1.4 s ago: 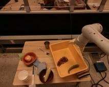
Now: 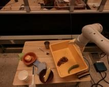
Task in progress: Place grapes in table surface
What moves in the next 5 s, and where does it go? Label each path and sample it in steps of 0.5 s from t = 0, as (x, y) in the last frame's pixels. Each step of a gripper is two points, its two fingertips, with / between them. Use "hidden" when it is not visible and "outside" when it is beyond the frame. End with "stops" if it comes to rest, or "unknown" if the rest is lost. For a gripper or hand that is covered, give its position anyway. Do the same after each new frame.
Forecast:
bunch of dark red grapes: (63, 61) (63, 61) (63, 61) (63, 61) (63, 61) (63, 61) (63, 61) (63, 61) (62, 61) (64, 59) (68, 55)
robot's right gripper: (81, 51)/(69, 44) (81, 51)/(69, 44) (80, 51)/(69, 44) (74, 54)/(65, 45) (74, 55)/(65, 46) (69, 60)/(60, 52) (67, 63)/(59, 56) (64, 64)/(59, 59) (62, 62)/(61, 61) (63, 60)/(63, 60) (66, 55)/(66, 54)

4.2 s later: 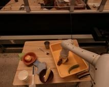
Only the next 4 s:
bunch of dark red grapes: (62, 61) (66, 58) (65, 54) (58, 50) (51, 46) (45, 49) (44, 52) (43, 54) (43, 58)
robot's right gripper: (62, 61)/(61, 61) (65, 58)/(64, 58) (66, 53)/(66, 52) (59, 48)/(59, 47) (50, 46)/(50, 46) (43, 49)/(43, 48) (43, 52)/(42, 51) (46, 55)/(39, 50) (46, 57)/(38, 50)

